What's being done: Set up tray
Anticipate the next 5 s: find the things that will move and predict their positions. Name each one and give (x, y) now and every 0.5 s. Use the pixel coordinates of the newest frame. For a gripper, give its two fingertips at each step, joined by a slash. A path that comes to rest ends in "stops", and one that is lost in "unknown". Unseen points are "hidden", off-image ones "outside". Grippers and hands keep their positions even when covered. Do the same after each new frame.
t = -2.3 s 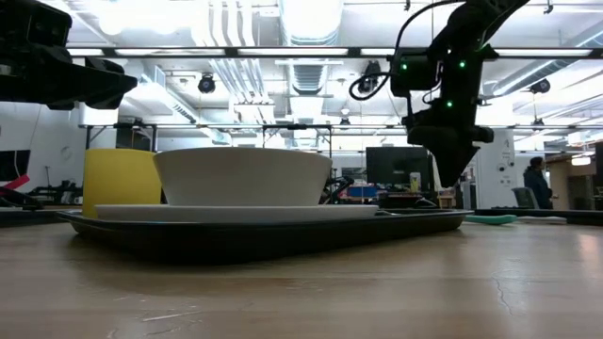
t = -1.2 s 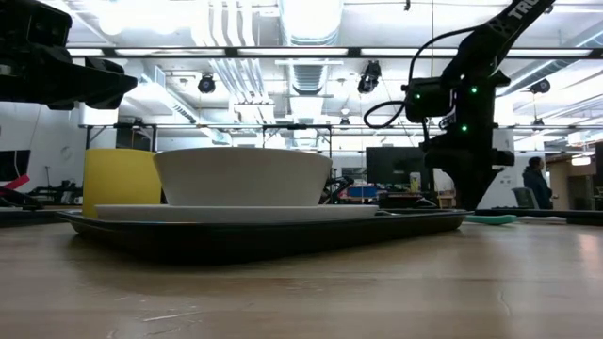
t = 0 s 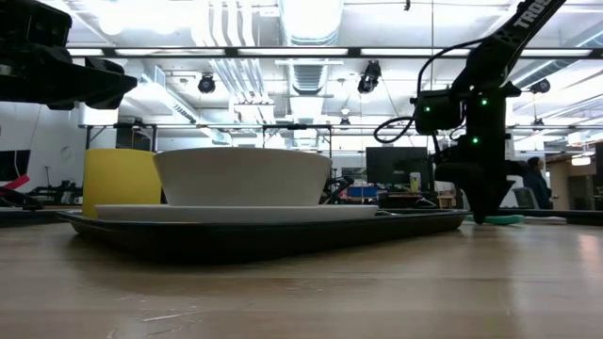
teal-handled utensil: (477, 218) (475, 218) (445, 205) (423, 192) (400, 187) (381, 194) (374, 202) (367, 209) (364, 213) stops
robot's right gripper: (481, 224)/(487, 222) (482, 223)/(485, 223) (455, 211)/(459, 210) (433, 195)/(437, 195) (415, 190)/(419, 190) (383, 198)/(387, 199) (377, 215)/(381, 215) (375, 215)/(379, 215) (373, 215)/(377, 215) (369, 214)/(379, 215) (368, 200)/(376, 201)

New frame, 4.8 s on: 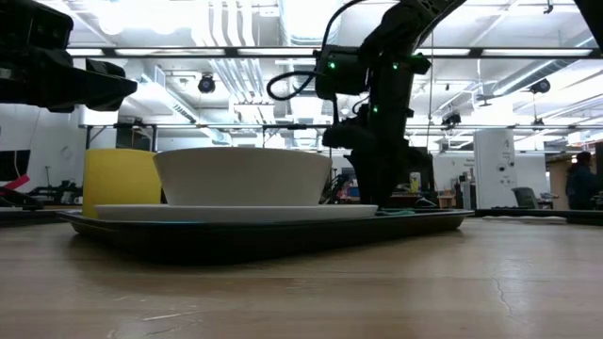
robot's right gripper: (368, 208)/(378, 209) (375, 193)/(381, 193) (388, 197)/(391, 196) (417, 201)/(419, 200) (447, 195)/(449, 194) (471, 203)/(474, 202) (473, 203)/(476, 202) (496, 212)/(499, 211) (493, 213)/(497, 212) stops

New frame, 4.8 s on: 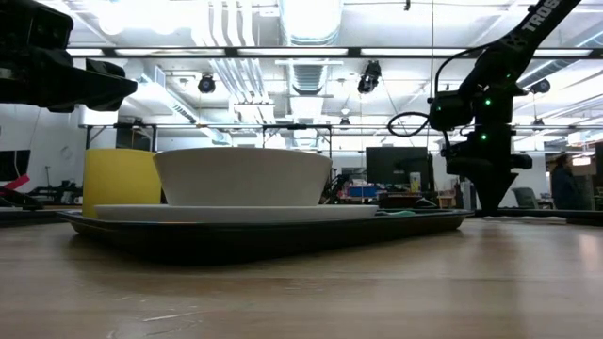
grey-handled knife: (509, 219) (509, 219) (509, 219) (483, 203) (445, 183) (424, 176) (411, 186) (386, 206) (381, 209) (374, 214) (372, 216)
robot's right gripper: (488, 212)/(492, 211) (495, 222)/(499, 220) (497, 221)/(498, 221) (479, 207)/(479, 207) (436, 183)/(436, 183) (421, 177)/(421, 177) (406, 185)/(407, 185) (385, 206)/(385, 206) (382, 212)/(382, 212) (373, 225)/(377, 225) (364, 213)/(370, 212)

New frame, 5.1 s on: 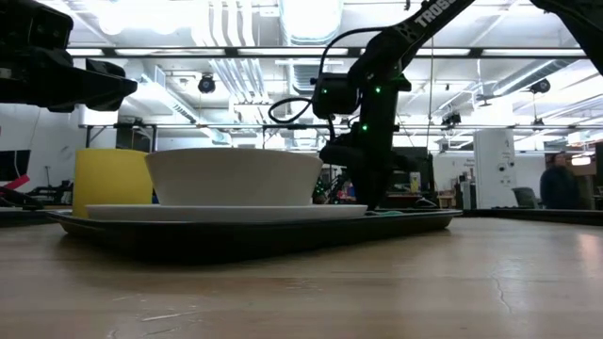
robot's right gripper: (364, 212)/(370, 212) (348, 193)/(353, 193) (312, 171)/(318, 172) (286, 157)/(289, 159) (254, 101)/(255, 106) (280, 36)/(278, 42) (313, 63)/(310, 72) (373, 40)/(366, 49) outside outside outside

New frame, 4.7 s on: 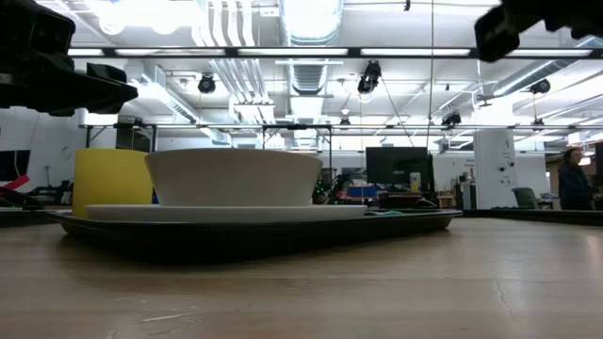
robot's right gripper: outside outside outside outside outside outside outside outside (512, 26)/(502, 33) stops

